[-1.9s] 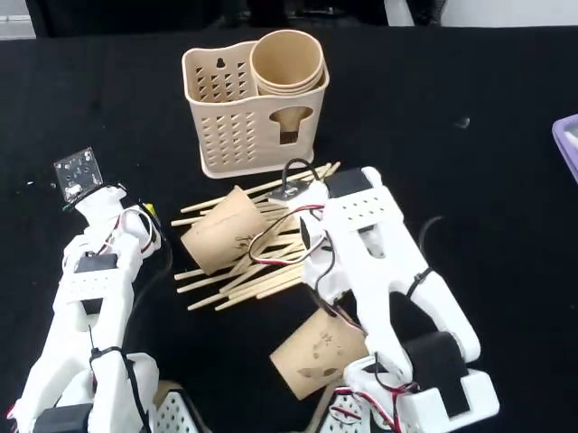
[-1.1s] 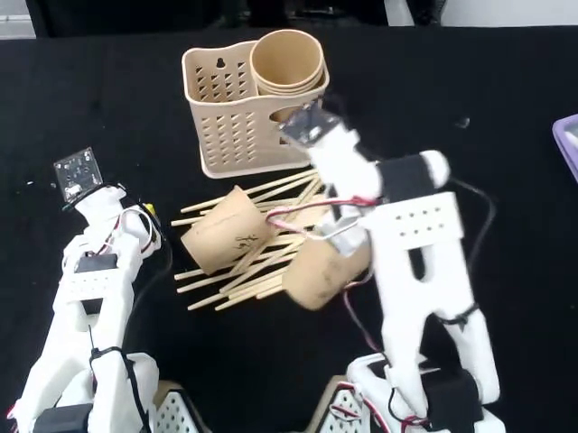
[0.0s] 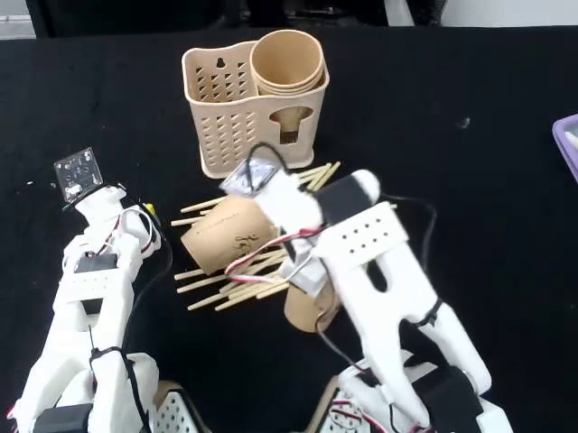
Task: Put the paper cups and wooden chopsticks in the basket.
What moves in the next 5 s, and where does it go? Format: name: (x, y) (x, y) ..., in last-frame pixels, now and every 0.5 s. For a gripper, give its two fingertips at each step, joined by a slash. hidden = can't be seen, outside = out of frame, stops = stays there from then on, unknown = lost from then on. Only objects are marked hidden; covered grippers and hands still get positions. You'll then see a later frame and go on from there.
brown paper cup: (317, 290) (318, 226) (354, 38) (314, 21) (310, 27) (305, 36) (304, 38) (303, 42) (303, 43) (300, 42) (296, 41)
right gripper: (313, 263)/(322, 265) (321, 202)/(330, 204) (345, 56)/(356, 51) (298, 40)/(308, 37) (287, 37)/(297, 34) (284, 41)/(295, 38) (284, 43)/(295, 39) (275, 39)/(301, 34) (255, 31)/(297, 25) (271, 11)/(310, 9) (313, 16)/(346, 10)

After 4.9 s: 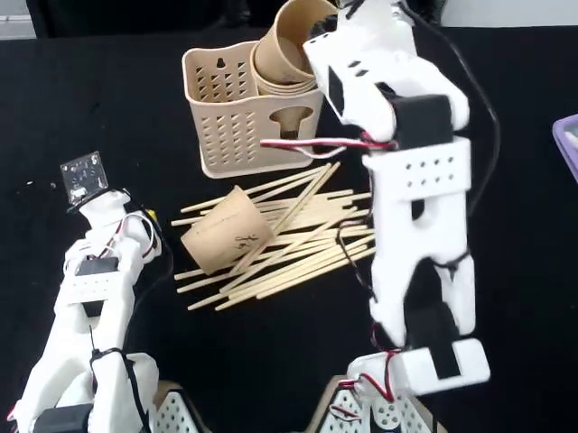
brown paper cup: (297, 41) (289, 41) (288, 51) (287, 60) (286, 66) stops
brown paper cup: (227, 231) (227, 231) (227, 231) (227, 231) (227, 231) (227, 231) (227, 231) (233, 235) (250, 245) (266, 255) (281, 317)
right gripper: (322, 18)/(355, 11) (275, 7)/(308, 5) (286, 45)/(318, 40) (298, 84)/(329, 75) (296, 121)/(326, 110) (274, 158)/(303, 145) (251, 194)/(280, 181) (243, 220)/(270, 206) (256, 229)/(280, 215) (268, 237)/(290, 224) (315, 232)/(337, 222)

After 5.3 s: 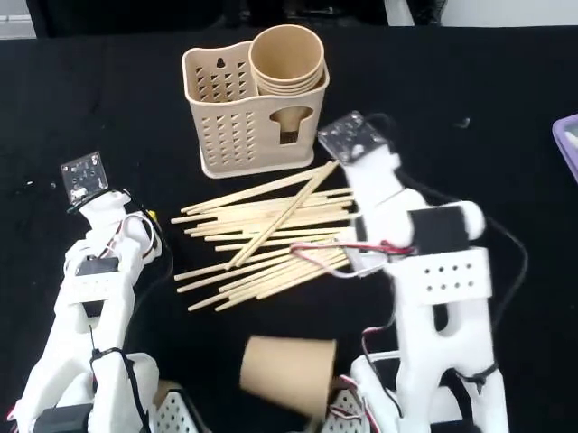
brown paper cup: (289, 374) (280, 397) (282, 391) (280, 393) (280, 393) (279, 394) (279, 394) (276, 393) (275, 370) (270, 295) (255, 150)
left gripper: (128, 213)/(150, 212) (144, 221)/(168, 222) (219, 293)/(239, 306) (291, 365)/(298, 383) (301, 369)/(307, 392) (305, 369)/(312, 391) (304, 368)/(312, 386) (301, 370)/(305, 379) (297, 343)/(301, 350) (275, 267)/(281, 274) (225, 128)/(233, 132)
right gripper: (357, 224)/(379, 216) (406, 213)/(429, 208) (463, 227)/(486, 230) (546, 289)/(560, 304) (546, 289)/(560, 304) (546, 289)/(560, 304) (546, 289)/(560, 304) (546, 289)/(560, 304) (546, 289)/(560, 304) (518, 276)/(532, 289) (447, 244)/(464, 250)

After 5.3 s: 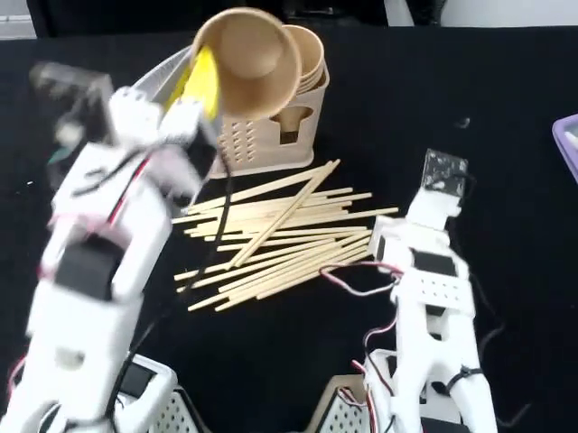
brown paper cup: (246, 63) (285, 46) (304, 36) (296, 39) (287, 41) (285, 51) (286, 57) stops
left gripper: (195, 45)/(205, 47) (239, 27)/(248, 29) (263, 17)/(271, 18) (257, 18)/(266, 18) (252, 19)/(260, 19) (248, 27)/(257, 28) (249, 45)/(269, 51) (250, 56)/(279, 65) (247, 51)/(279, 58) (202, 50)/(234, 51) (220, 128)/(247, 136)

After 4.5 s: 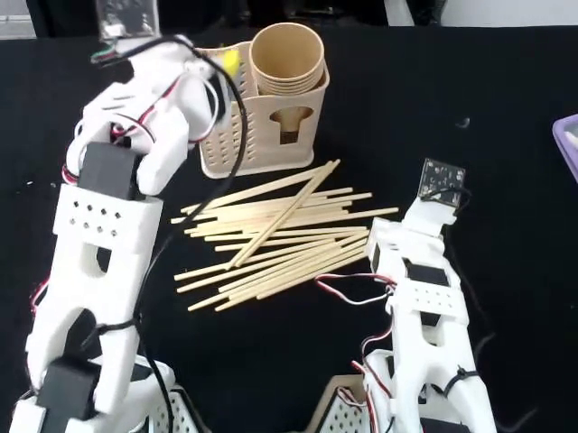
wooden chopstick: (288, 213) (291, 214) (294, 215) (293, 215) (290, 214) (293, 216) (298, 218) (303, 221) stops
wooden chopstick: (278, 216) (275, 213) (272, 210) (269, 208) (268, 210) (268, 211) (268, 213) stops
left gripper: (202, 50)/(234, 51) (220, 128)/(247, 136) (237, 205)/(259, 220) (237, 227)/(257, 246) (229, 232)/(251, 251) (235, 231)/(258, 251) (244, 229)/(268, 250) (251, 228)/(276, 250) (250, 229)/(275, 250) (245, 227)/(269, 247) (243, 227)/(265, 247)
right gripper: (401, 230)/(419, 234) (407, 232)/(425, 236) (412, 233)/(431, 238) (414, 234)/(432, 238) (414, 234)/(432, 238) (413, 233)/(431, 238) stops

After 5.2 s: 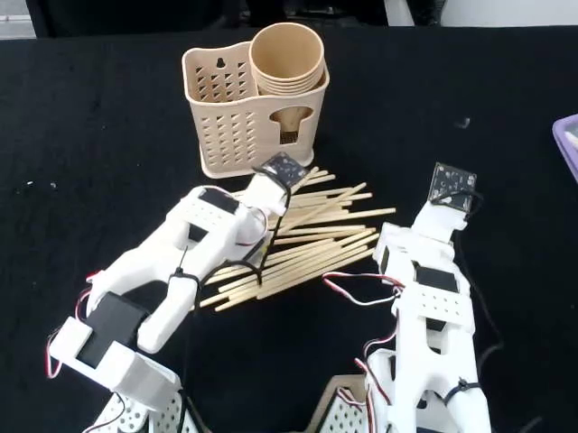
brown paper cup: (286, 66) (286, 66) (286, 66) (286, 66) (286, 66) (286, 66) (285, 60) (284, 53) (284, 60) (284, 66) (284, 66)
brown paper cup: (287, 61) (287, 61) (287, 61) (287, 61) (287, 61) (287, 61) (286, 55) (284, 48) (284, 55) (284, 61) (284, 61)
wooden chopstick: (303, 223) (293, 226) (252, 225) (242, 207) (191, 87) (158, 30) (164, 23) (178, 23) (187, 17) (196, 9) (203, 5)
wooden chopstick: (266, 216) (280, 233) (248, 224) (234, 207) (184, 88) (154, 30) (160, 23) (174, 23) (183, 17) (193, 9) (200, 5)
left gripper: (244, 228)/(265, 248) (255, 252)/(262, 257) (215, 244)/(224, 250) (188, 242)/(197, 250) (149, 164)/(165, 170) (158, 74)/(175, 74) (174, 60)/(190, 58) (189, 65)/(203, 62) (196, 55)/(212, 51) (202, 41)/(219, 38) (207, 32)/(223, 30)

